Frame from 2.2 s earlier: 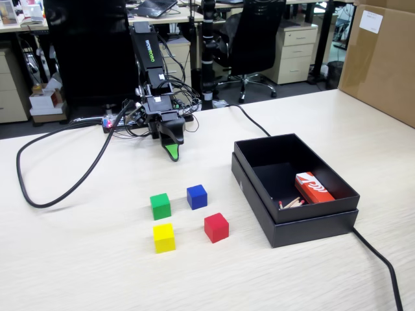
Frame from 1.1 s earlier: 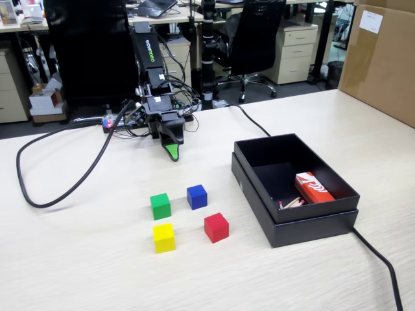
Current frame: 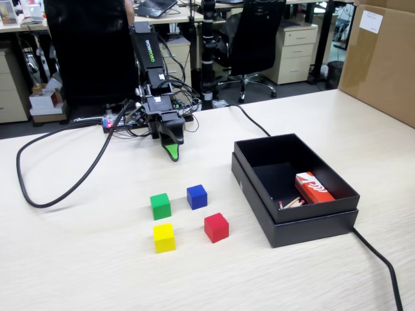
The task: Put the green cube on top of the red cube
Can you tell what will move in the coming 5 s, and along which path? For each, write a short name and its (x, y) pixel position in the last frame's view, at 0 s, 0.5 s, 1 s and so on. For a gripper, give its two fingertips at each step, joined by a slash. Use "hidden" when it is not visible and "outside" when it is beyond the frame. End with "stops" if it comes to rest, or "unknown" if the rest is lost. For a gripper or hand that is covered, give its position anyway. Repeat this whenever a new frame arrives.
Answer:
black robot gripper: (180, 144)/(175, 160) (180, 144)/(175, 160) (180, 144)/(175, 160) (180, 144)/(175, 160) (180, 144)/(175, 160) (180, 144)/(175, 160) (180, 144)/(175, 160) (181, 144)/(175, 160) (175, 149)/(171, 158) (166, 155)/(164, 155) (160, 193)/(159, 186)

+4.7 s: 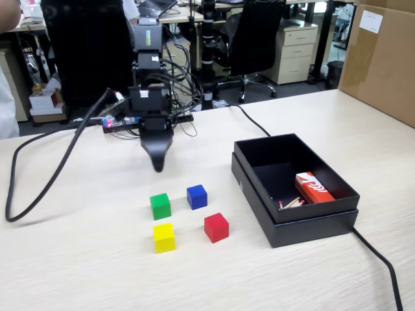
green cube: (160, 206) (160, 206) (160, 206) (160, 204) (180, 178) (197, 191) (214, 204) (218, 209) (220, 215) stops
black robot gripper: (159, 171)/(158, 168) (161, 207)/(160, 198) (165, 219)/(161, 203) (160, 215)/(159, 202) (182, 190)/(178, 178) (199, 203)/(195, 191) (217, 216)/(211, 203) (221, 220)/(215, 207) (222, 221)/(215, 208) (223, 203)/(214, 199) (204, 162)/(198, 163)

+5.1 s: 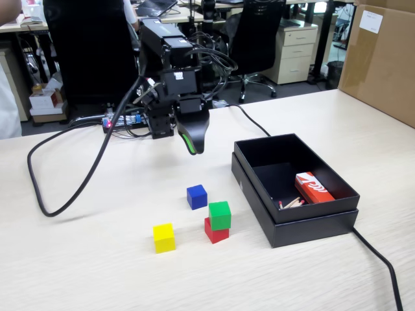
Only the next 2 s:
black robot gripper: (200, 153)/(194, 154) (182, 144)/(179, 149) (179, 143)/(176, 152) (180, 143)/(175, 156) (182, 143)/(175, 161)

